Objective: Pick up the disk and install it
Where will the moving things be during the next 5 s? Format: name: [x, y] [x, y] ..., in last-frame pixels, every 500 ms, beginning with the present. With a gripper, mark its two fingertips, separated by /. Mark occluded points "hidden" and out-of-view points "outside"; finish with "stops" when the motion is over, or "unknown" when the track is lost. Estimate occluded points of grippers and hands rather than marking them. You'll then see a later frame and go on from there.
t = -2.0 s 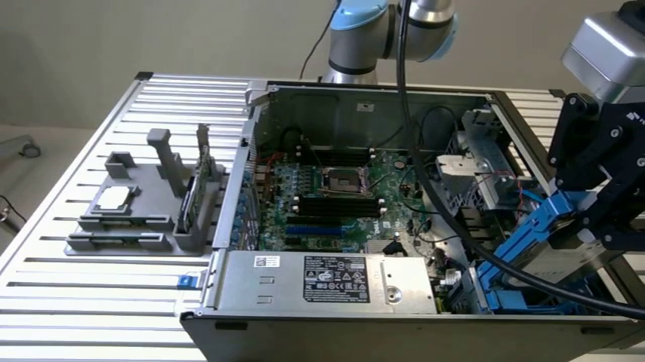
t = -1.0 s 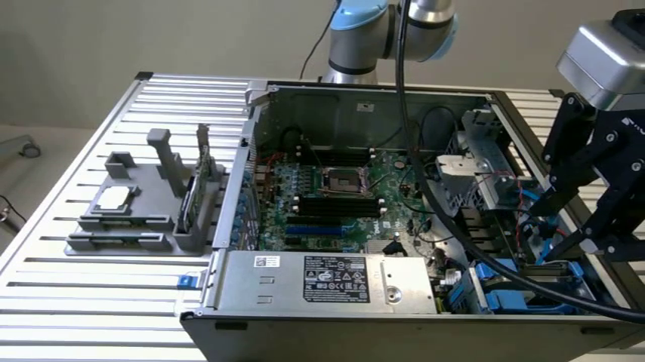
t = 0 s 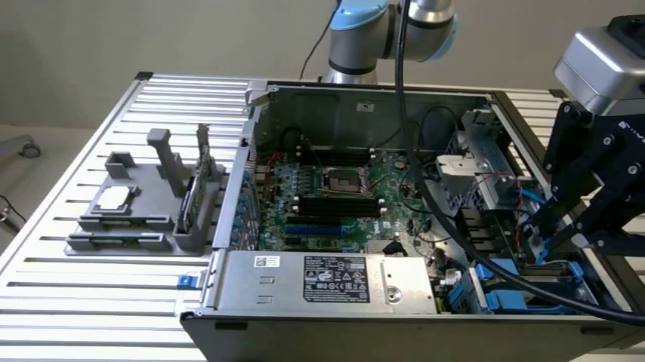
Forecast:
gripper: [541, 223]/[560, 255] [544, 237]/[550, 247] [549, 247]/[549, 247] [551, 251]/[551, 252] [548, 256]/[548, 257] [543, 261]/[544, 261] [539, 265]/[539, 265] [534, 268]/[534, 269] [529, 271]/[530, 271] [526, 272]/[526, 273] [525, 274]/[525, 274]

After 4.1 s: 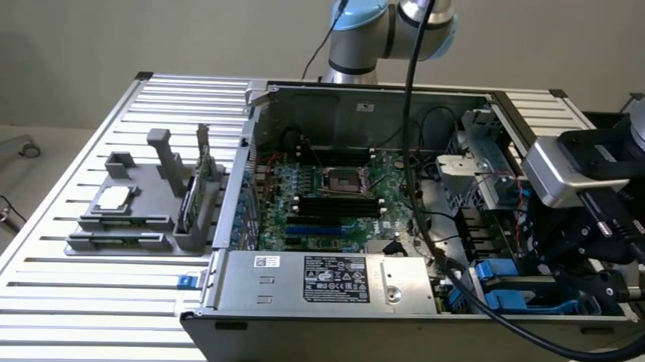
gripper: [529, 271]/[529, 272] [526, 272]/[526, 273] [525, 274]/[525, 275] [525, 276]/[525, 276] [529, 271]/[529, 272] [537, 263]/[537, 263] [545, 254]/[546, 255] [546, 238]/[558, 259] [547, 229]/[567, 265] [556, 227]/[576, 263] [561, 225]/[582, 261]

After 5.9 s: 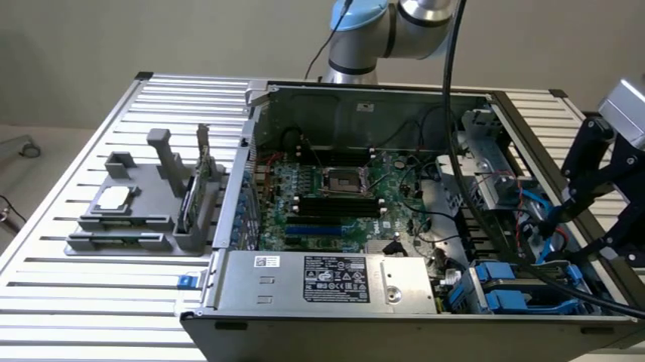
gripper: [559, 224]/[582, 259] [560, 225]/[583, 259] [571, 225]/[595, 259] [582, 225]/[606, 259] [579, 227]/[603, 261] [569, 231]/[594, 265] [563, 233]/[589, 266] [560, 233]/[587, 266] [556, 234]/[584, 266] [552, 233]/[579, 265] [553, 232]/[578, 264]

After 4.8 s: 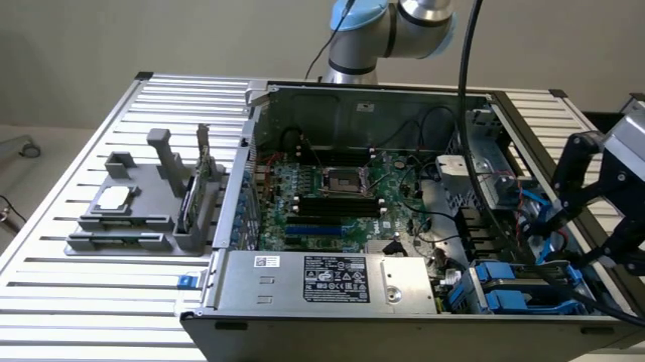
gripper: [552, 232]/[578, 264] [554, 231]/[577, 264] [555, 230]/[577, 264] [557, 230]/[576, 263] [560, 229]/[575, 263] [562, 229]/[574, 262] [565, 229]/[574, 262] [567, 229]/[573, 261] [570, 230]/[573, 260] [572, 230]/[572, 260] [575, 231]/[571, 259]

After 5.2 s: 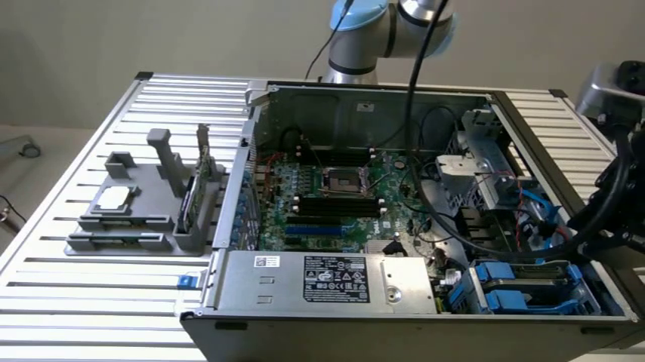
gripper: [576, 231]/[571, 259] [579, 232]/[571, 258] [582, 233]/[570, 258] [585, 235]/[570, 257] [585, 238]/[569, 259] [586, 239]/[568, 259] [586, 240]/[566, 259] [579, 239]/[558, 258] [576, 240]/[554, 257] [574, 240]/[550, 257] [568, 243]/[549, 255]

